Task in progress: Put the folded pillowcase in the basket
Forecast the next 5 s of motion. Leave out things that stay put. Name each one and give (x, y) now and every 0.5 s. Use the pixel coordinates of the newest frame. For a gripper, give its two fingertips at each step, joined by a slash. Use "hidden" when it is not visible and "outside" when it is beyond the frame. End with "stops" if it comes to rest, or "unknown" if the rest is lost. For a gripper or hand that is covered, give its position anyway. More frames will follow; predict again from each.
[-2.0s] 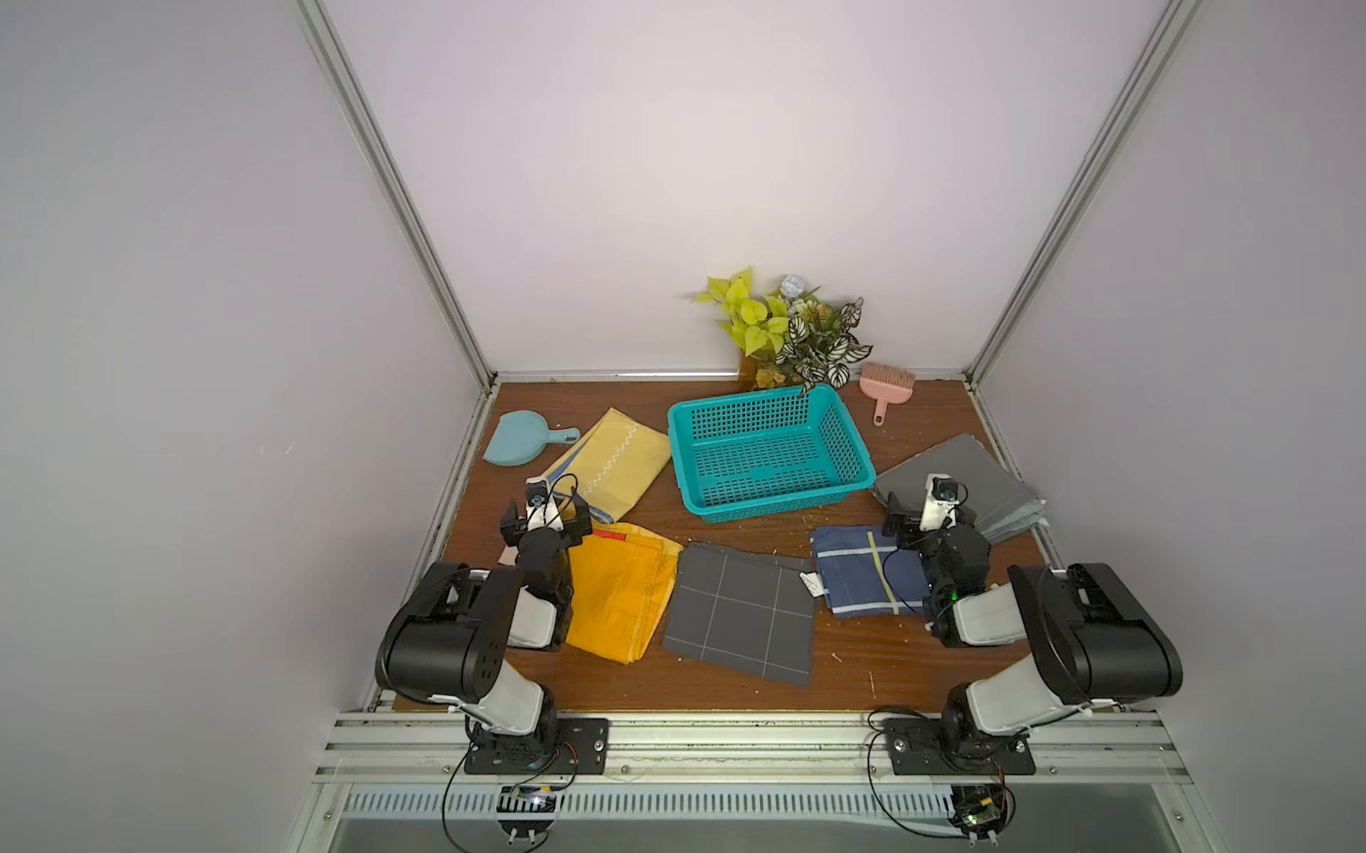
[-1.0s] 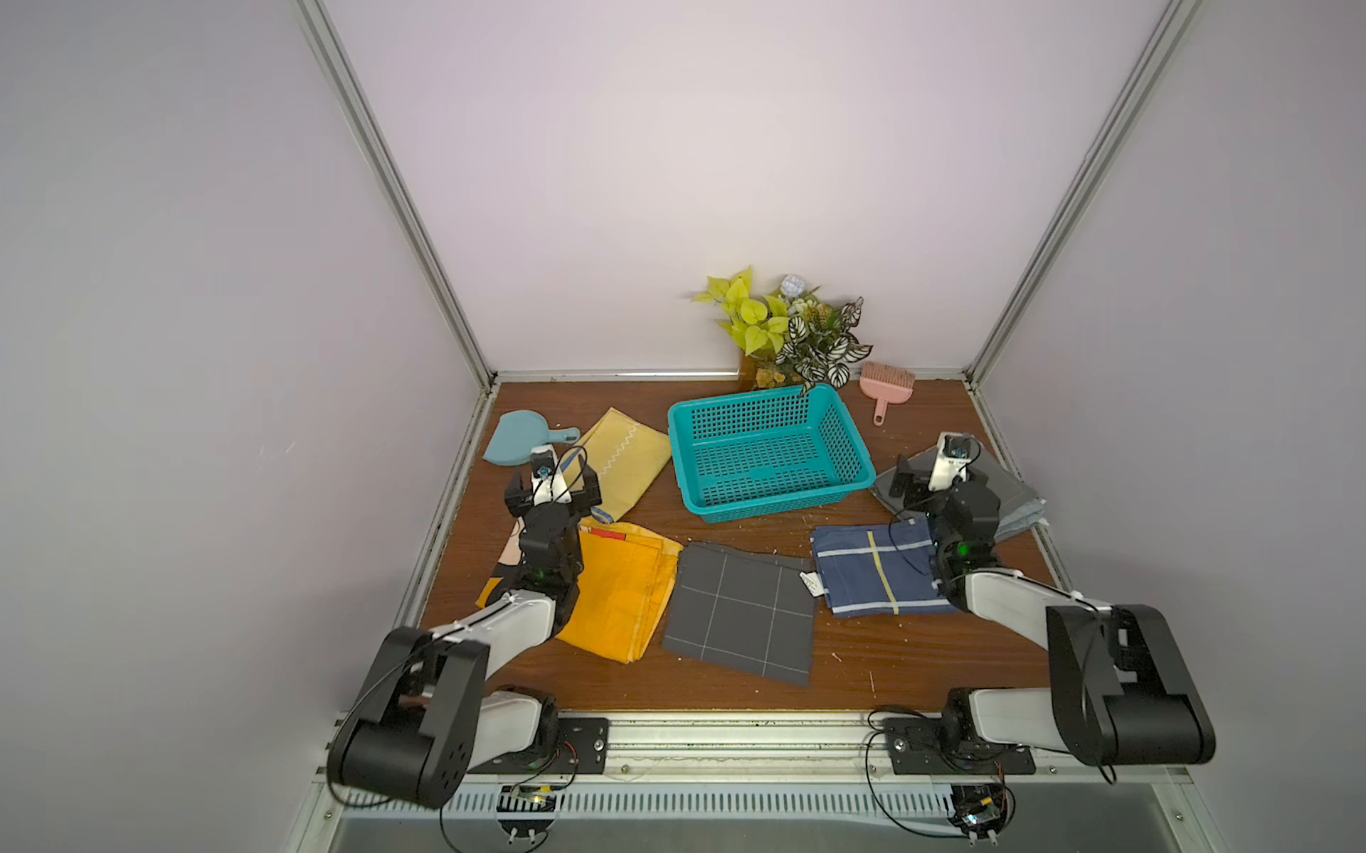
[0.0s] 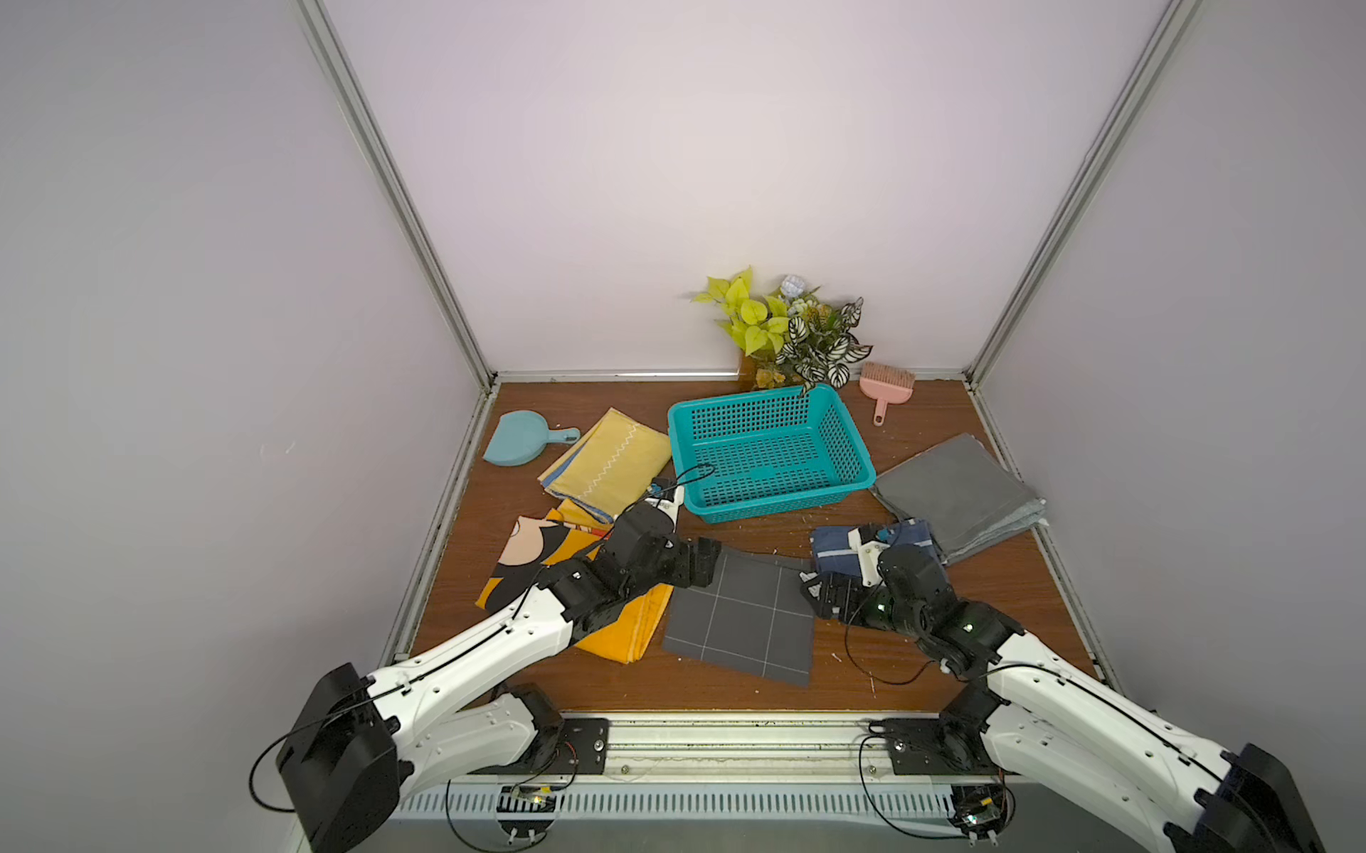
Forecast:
dark gray checked pillowcase: (741, 610) (741, 610) (741, 606) (747, 601) (759, 600) (763, 595) (770, 563) (779, 491) (776, 446) (771, 446) (764, 461)
robot's left gripper: (670, 537)/(719, 544) (664, 558)/(711, 558) (663, 565)/(710, 565) (676, 588)/(723, 590) (697, 592)/(740, 594) (716, 601)/(716, 601) (737, 560)/(737, 560) (754, 492)/(754, 492) (738, 454)/(738, 454) (724, 461)/(734, 462) (698, 445)/(743, 447)
robot's right gripper: (802, 587)/(840, 595) (783, 615)/(820, 627) (792, 626)/(793, 626) (798, 596)/(799, 596) (806, 595)/(807, 595) (803, 597)/(804, 597) (798, 567)/(800, 568) (807, 479)/(808, 479) (804, 430)/(805, 430) (800, 432)/(808, 432) (808, 418)/(847, 418)

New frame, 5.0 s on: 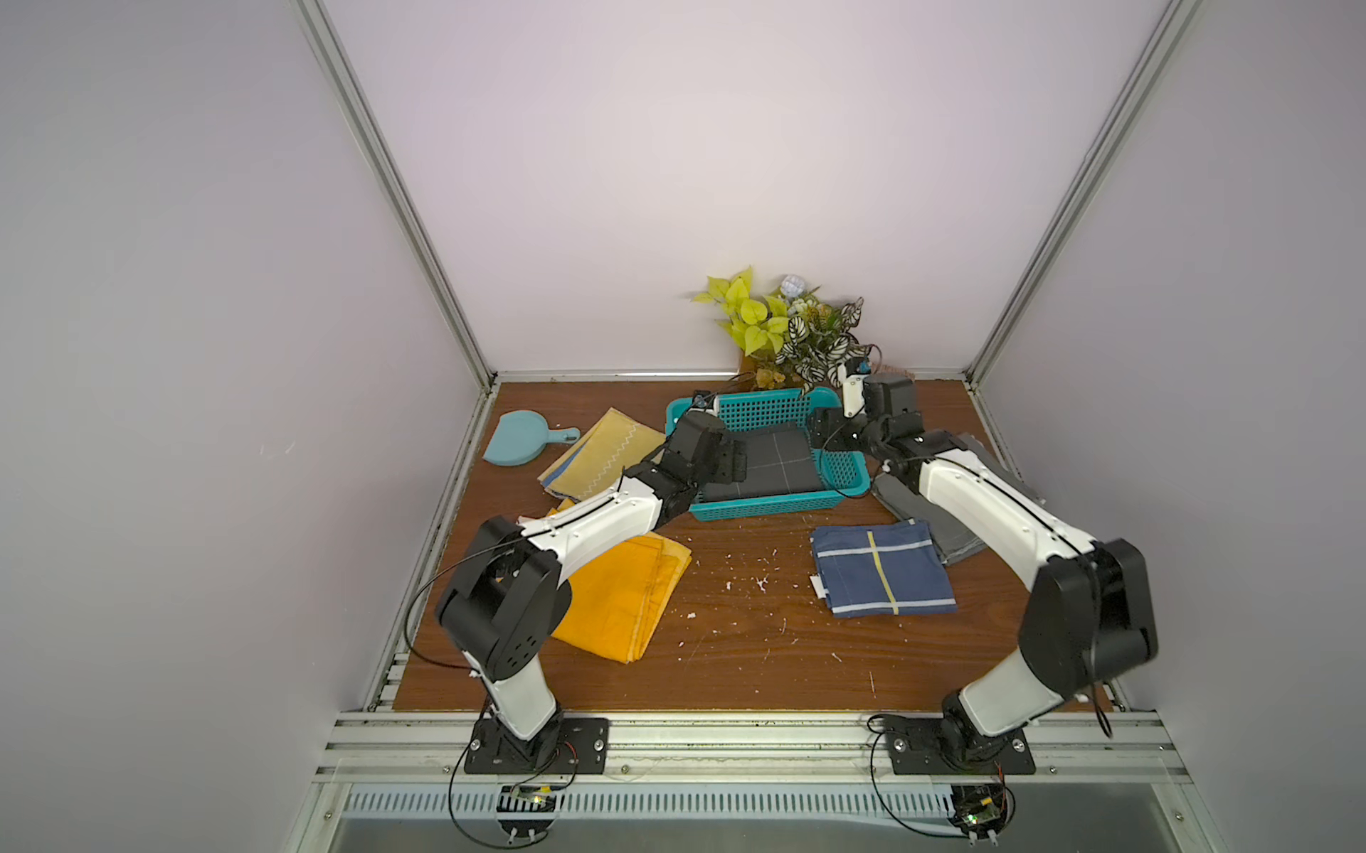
navy striped pillowcase: (881, 569) (881, 569) (877, 569) (840, 588) (826, 597) (828, 595) (827, 596) (821, 599) (811, 586) (809, 555) (801, 494)
robot's left gripper: (698, 445)/(743, 447) (728, 479)/(774, 483) (736, 524)/(783, 526) (727, 535)/(775, 537) (720, 576)/(767, 575) (755, 610)/(797, 608) (773, 598)/(811, 599) (777, 604)/(777, 604) (771, 585)/(771, 585) (776, 562)/(776, 562) (762, 491)/(762, 491)
robot's right gripper: (809, 418)/(847, 418) (839, 536)/(881, 540) (826, 583)/(848, 585) (792, 611)/(801, 611) (795, 538)/(840, 543) (844, 561)/(890, 574) (832, 562)/(870, 573) (846, 580)/(846, 580) (839, 566)/(839, 566) (824, 530)/(824, 530) (817, 462)/(817, 462)

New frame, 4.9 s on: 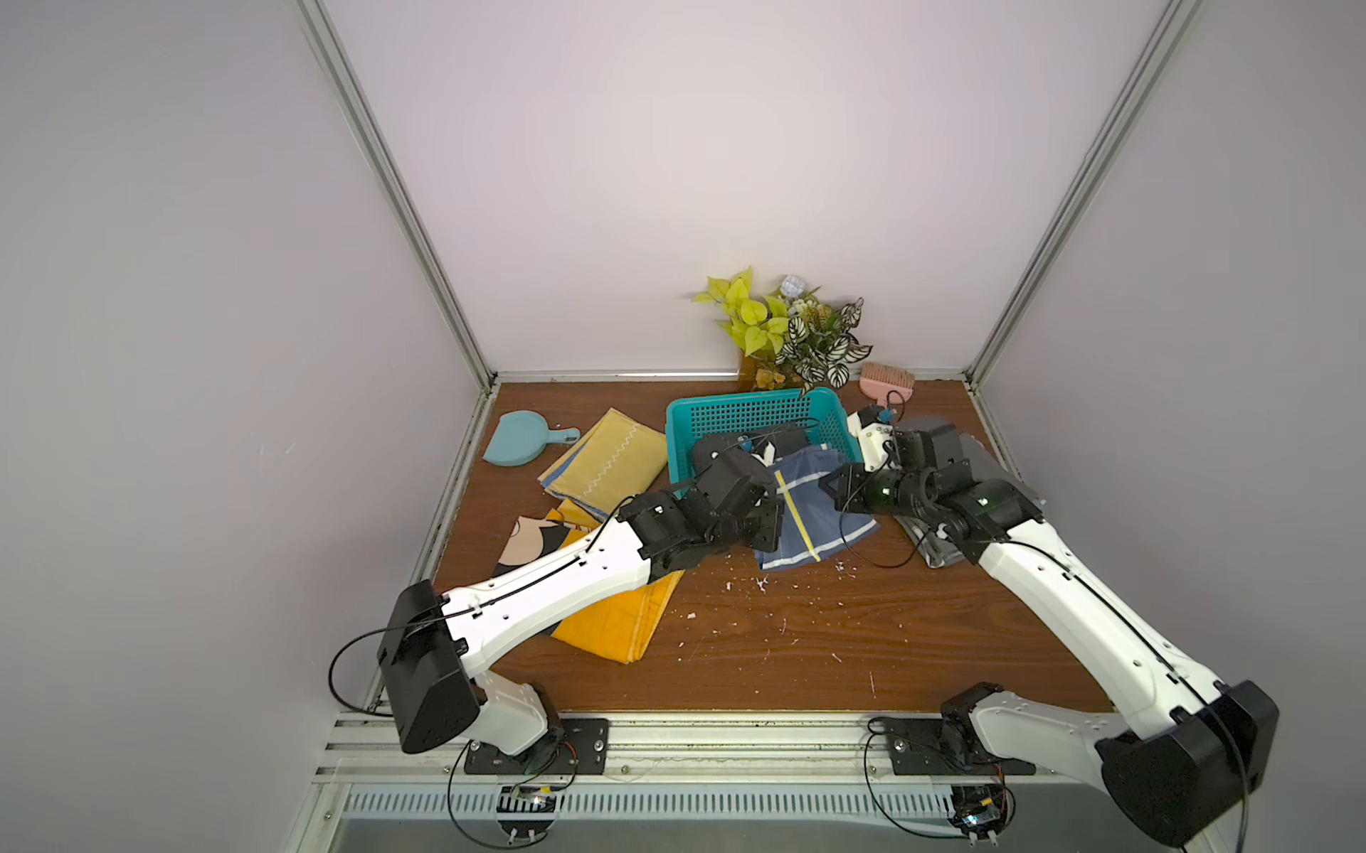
navy striped pillowcase: (811, 505) (760, 448) (758, 457) stops
plain gray pillowcase: (960, 497) (960, 497) (960, 497) (960, 497) (960, 497) (958, 498) (940, 509) (886, 557) (841, 591) (825, 596) (815, 599)
robot's left gripper: (775, 511)/(776, 511) (715, 447)/(715, 447) (706, 451)/(712, 451) (684, 436)/(719, 435) (699, 456)/(740, 454) (709, 506)/(750, 503) (705, 506)/(748, 503) (701, 504)/(747, 501) (700, 507)/(746, 503) (675, 538)/(723, 531) (709, 593)/(755, 588)
robot's right gripper: (821, 481)/(821, 481) (787, 425)/(787, 425) (781, 423)/(782, 423) (783, 418)/(810, 420) (861, 446)/(909, 456) (889, 496)/(935, 513) (893, 529)/(905, 534) (836, 586)/(837, 586) (797, 623)/(798, 623) (714, 606)/(738, 607) (807, 534)/(852, 540)

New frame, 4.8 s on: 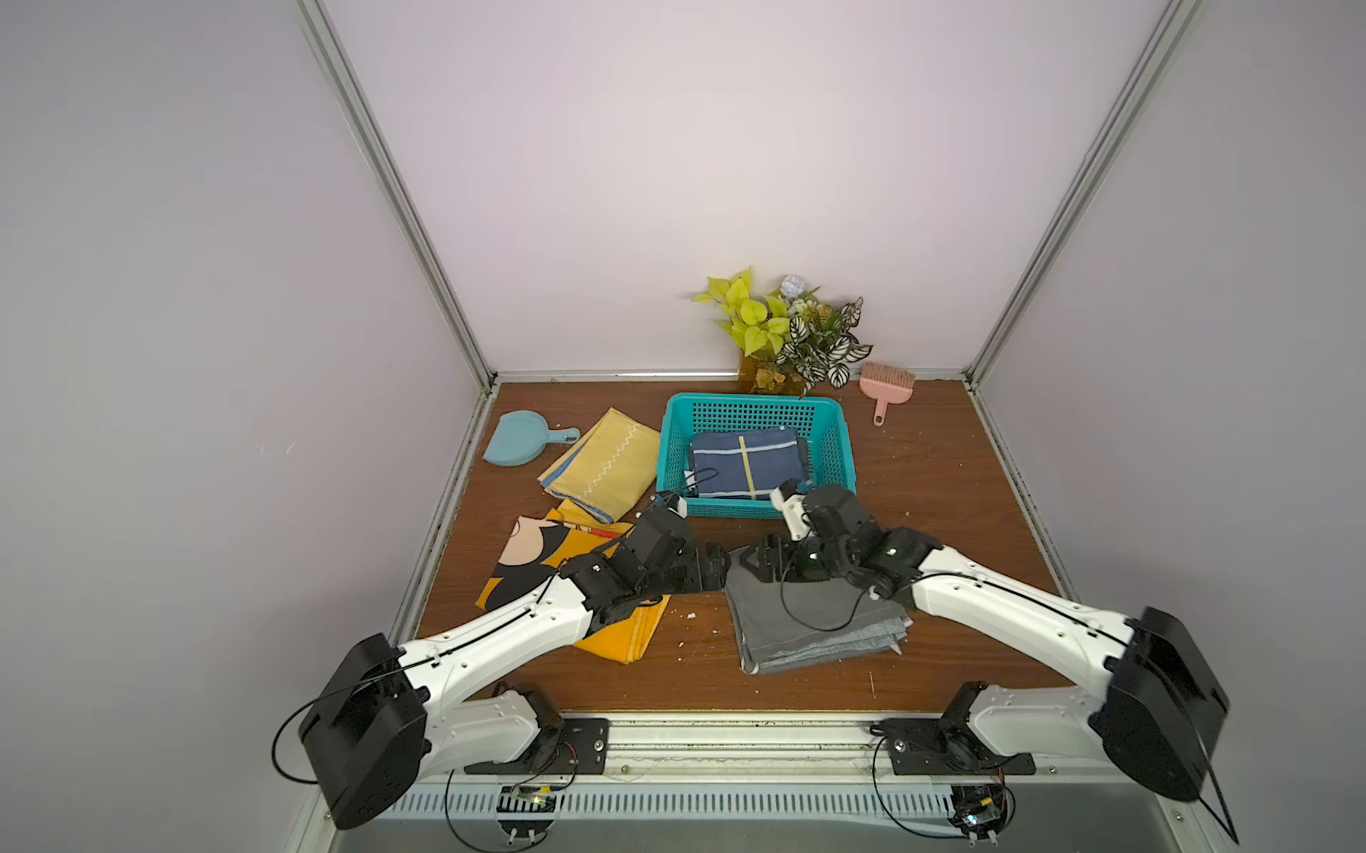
plain gray pillowcase: (815, 599) (815, 599) (810, 602) (800, 608) (796, 594) (788, 540) (768, 469) (753, 453) stops
robot's left gripper: (683, 567)/(731, 561) (719, 601)/(764, 596) (728, 595)/(772, 591) (741, 599)/(756, 598) (764, 584)/(764, 584) (787, 533)/(788, 533) (733, 444)/(733, 444) (712, 428)/(713, 428) (683, 429)/(725, 427) (652, 465)/(698, 460) (615, 557)/(662, 545)
robot's right gripper: (742, 559)/(772, 560) (853, 561)/(900, 574) (839, 568)/(878, 582) (822, 591)/(838, 595) (823, 588)/(825, 589) (797, 527)/(800, 527) (780, 437)/(782, 437) (774, 422)/(778, 423) (773, 432)/(799, 434) (835, 460)/(867, 465) (845, 479)/(863, 482)

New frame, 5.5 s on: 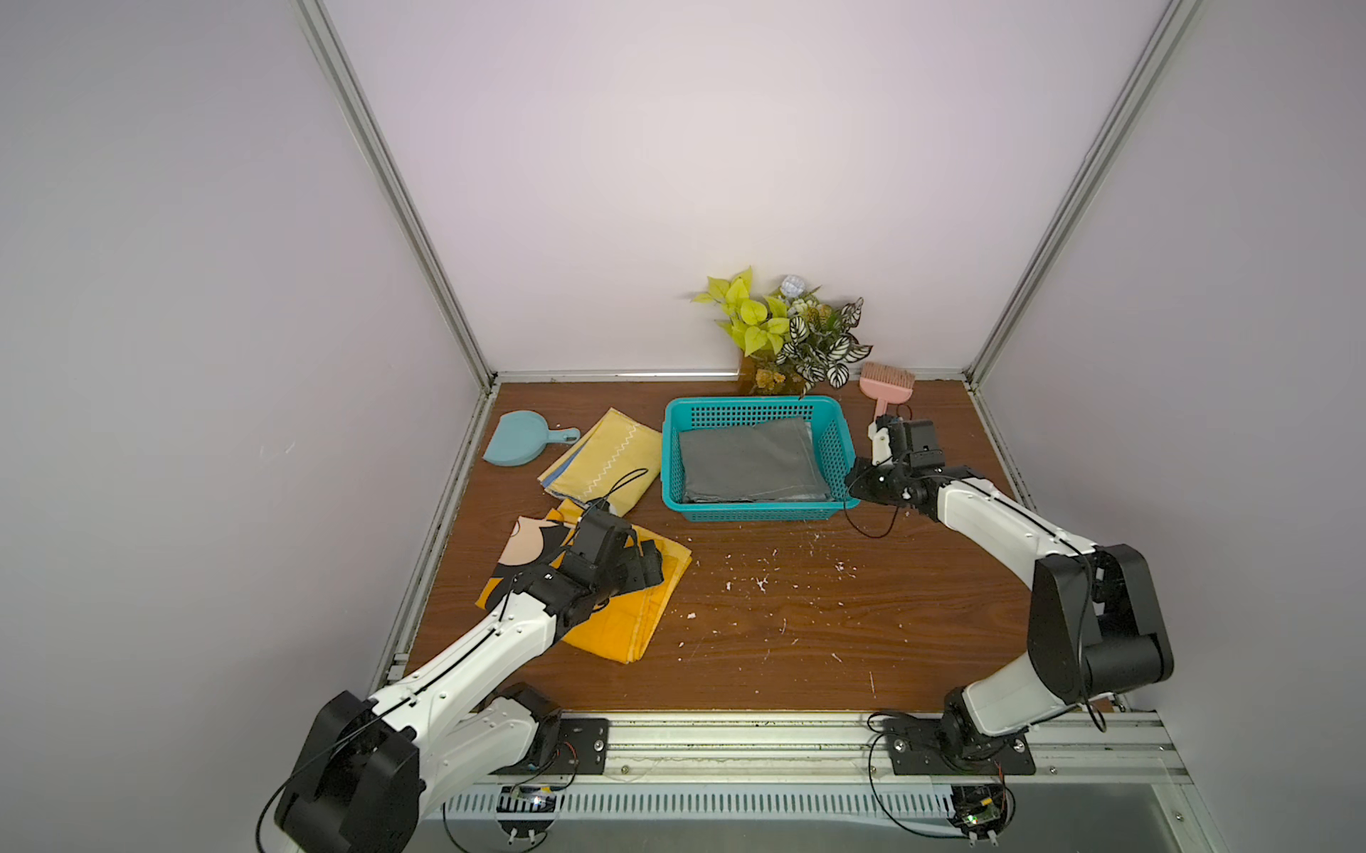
orange patterned pillowcase: (585, 582) (587, 582) (646, 588) (742, 620) (764, 627) (764, 627) (764, 627) (772, 618) (785, 603) (789, 543) (768, 474)
robot's left gripper: (613, 570)/(659, 555) (614, 591)/(648, 578) (683, 589)/(718, 582) (790, 595)/(829, 599) (775, 603)/(825, 614) (667, 638)/(717, 633) (681, 628)/(727, 617) (709, 624)/(709, 624) (757, 571)/(757, 571) (788, 523)/(788, 523) (725, 429)/(726, 429)
robot's right gripper: (851, 479)/(856, 480) (847, 480)/(870, 487) (864, 474)/(892, 482) (851, 523)/(878, 532) (838, 543)/(863, 551) (820, 565)/(847, 569) (803, 570)/(830, 571) (817, 592)/(822, 592) (822, 556)/(823, 556) (821, 496)/(822, 496) (816, 439)/(817, 439)

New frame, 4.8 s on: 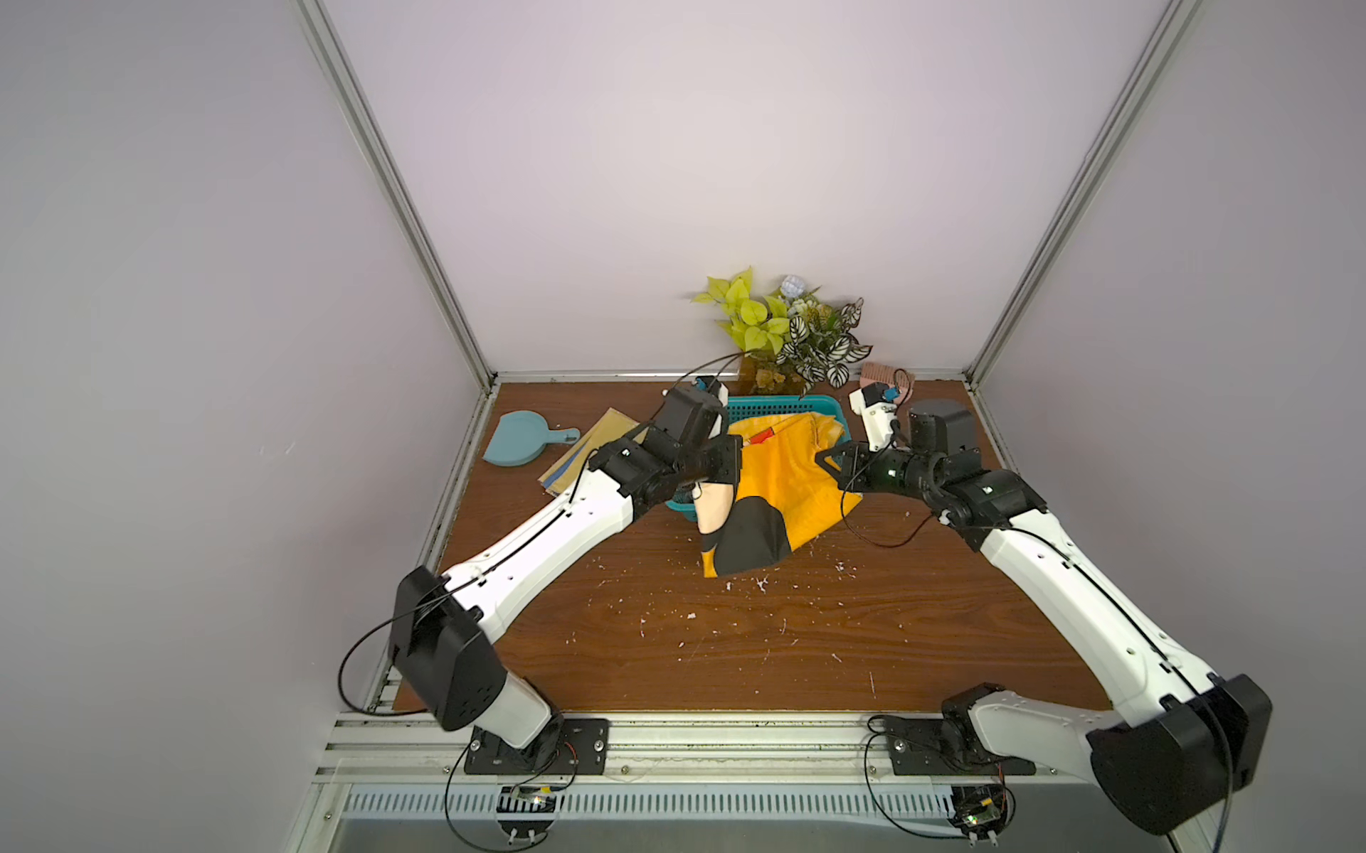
orange patterned pillowcase: (773, 490) (762, 450) (755, 455) stops
pale yellow pillowcase: (608, 465) (608, 465) (608, 465) (608, 465) (608, 465) (608, 465) (608, 468) (602, 502) (591, 530) stops
robot's left gripper: (738, 453)/(738, 453) (732, 410)/(732, 410) (706, 412)/(734, 412) (659, 395)/(702, 394) (561, 523)/(601, 495) (578, 524)/(606, 497) (592, 511)/(592, 511) (584, 551)/(584, 550) (565, 572)/(565, 572) (548, 594)/(577, 559) (578, 534)/(578, 534)
robot's right gripper: (818, 456)/(819, 456) (812, 435)/(813, 435) (802, 445)/(814, 448) (810, 430)/(848, 435) (816, 473)/(856, 473) (814, 496)/(853, 497) (817, 499)/(856, 498) (817, 506)/(855, 506) (813, 504)/(851, 503) (784, 527)/(820, 516) (782, 529)/(816, 520)

